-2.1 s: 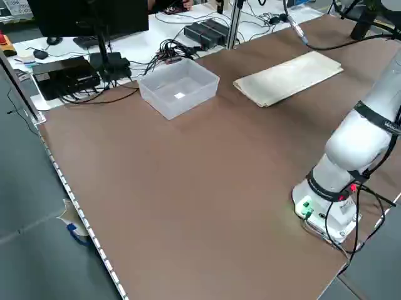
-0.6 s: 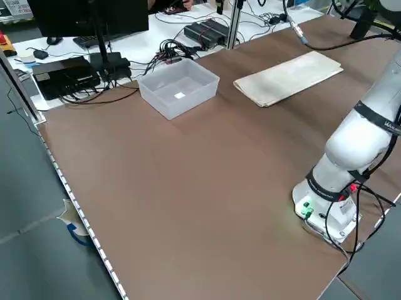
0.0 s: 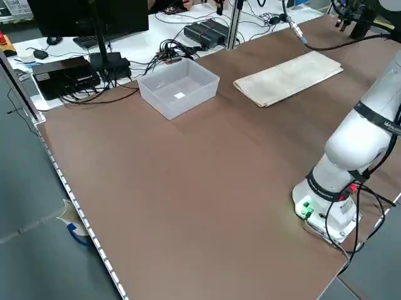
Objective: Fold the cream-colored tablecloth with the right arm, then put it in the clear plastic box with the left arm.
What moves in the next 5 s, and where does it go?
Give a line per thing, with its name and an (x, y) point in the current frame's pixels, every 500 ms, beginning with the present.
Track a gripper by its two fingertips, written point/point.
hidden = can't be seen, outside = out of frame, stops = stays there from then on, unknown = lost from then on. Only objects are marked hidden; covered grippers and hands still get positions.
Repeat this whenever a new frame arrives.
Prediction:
cream-colored tablecloth: (288, 78) (288, 78) (288, 78) (288, 78) (288, 78) (288, 78) (289, 77) (289, 77) (291, 73) (293, 69) (296, 64)
robot's right gripper: (340, 33)/(336, 29) (333, 49)/(329, 45) (328, 58)/(325, 53) (326, 59)/(323, 55) (325, 61)/(323, 57) (323, 62)/(322, 60) (322, 61)/(322, 61) (319, 53)/(319, 53) (321, 40)/(321, 40) (321, 31)/(321, 31) (321, 22)/(321, 22)

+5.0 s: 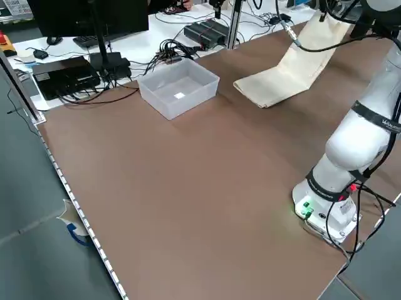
cream-colored tablecloth: (296, 64) (292, 68) (287, 70) (282, 72) (278, 77) (274, 81) (271, 85) stops
robot's left gripper: (237, 10)/(219, 16) (237, 10)/(219, 16) (237, 10)/(219, 17) (236, 10)/(218, 17) (236, 10)/(218, 17) (236, 10)/(218, 17) (236, 10)/(218, 17) (236, 11)/(218, 17) (243, 25)/(226, 33) (253, 51)/(239, 62) (253, 71)/(240, 81)
robot's right gripper: (321, 22)/(321, 22) (308, 31)/(308, 31) (301, 31)/(300, 30) (291, 41)/(291, 41) (288, 51)/(288, 50) (285, 57)/(284, 57) (282, 62)/(280, 61) (285, 61)/(276, 55) (292, 48)/(282, 44) (309, 19)/(300, 19) outside

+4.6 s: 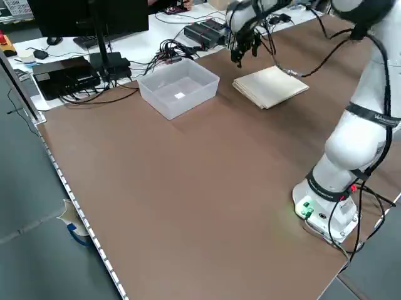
robot's left gripper: (254, 56)/(240, 66) (253, 73)/(241, 83) (253, 79)/(241, 89) (251, 84)/(240, 94) (253, 84)/(242, 94) (252, 86)/(245, 93) (250, 89)/(249, 90) (255, 81)/(254, 82) (252, 78)/(251, 79) (260, 68)/(259, 69) (271, 63)/(270, 64)
robot's right gripper: (316, 10)/(307, 10) outside outside outside outside outside outside outside outside outside outside

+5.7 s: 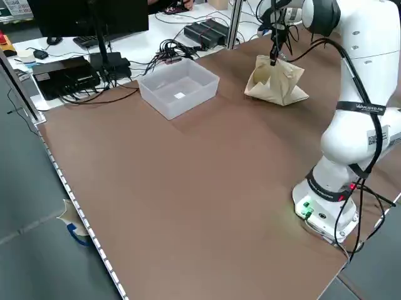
cream-colored tablecloth: (275, 81) (272, 81) (270, 80) (274, 80) (278, 79) (278, 79) (278, 79) (279, 80) (281, 81) (284, 82) (286, 82)
robot's left gripper: (273, 64)/(272, 65) (267, 65)/(267, 65) (264, 63)/(263, 63) (272, 60)/(272, 60) (273, 64)/(273, 64) (270, 61)/(270, 61) (277, 60)/(277, 59) (282, 70)/(282, 69) (286, 77)/(286, 77) (290, 76)/(290, 75) (296, 76)/(295, 76)

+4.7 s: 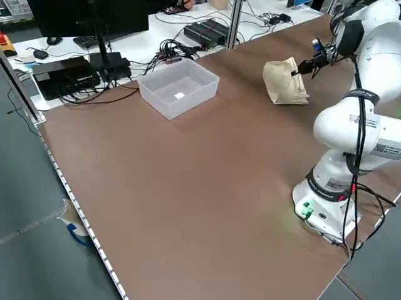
robot's left gripper: (292, 76)/(291, 75) (298, 77)/(297, 75) (313, 74)/(307, 69) (328, 57)/(319, 53) (309, 34)/(297, 34) (292, 28)/(276, 30) (277, 34)/(259, 39) (266, 49)/(248, 54) (261, 58)/(245, 65) (263, 68)/(247, 75) (271, 74)/(256, 81)

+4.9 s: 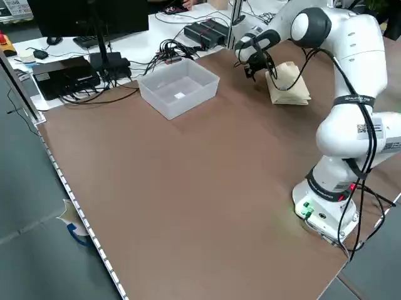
cream-colored tablecloth: (287, 84) (287, 84) (287, 84) (287, 84) (287, 84) (287, 84) (289, 85) (290, 86) (287, 83) (275, 75) (263, 68)
robot's left gripper: (270, 74)/(255, 80) (278, 74)/(262, 81) (280, 76)/(265, 83) (276, 70)/(261, 77) (275, 74)/(261, 81) (279, 77)/(266, 84) (281, 81)/(269, 87) (279, 85)/(275, 87) (280, 82)/(277, 83) (278, 69)/(275, 70) (262, 56)/(259, 58)

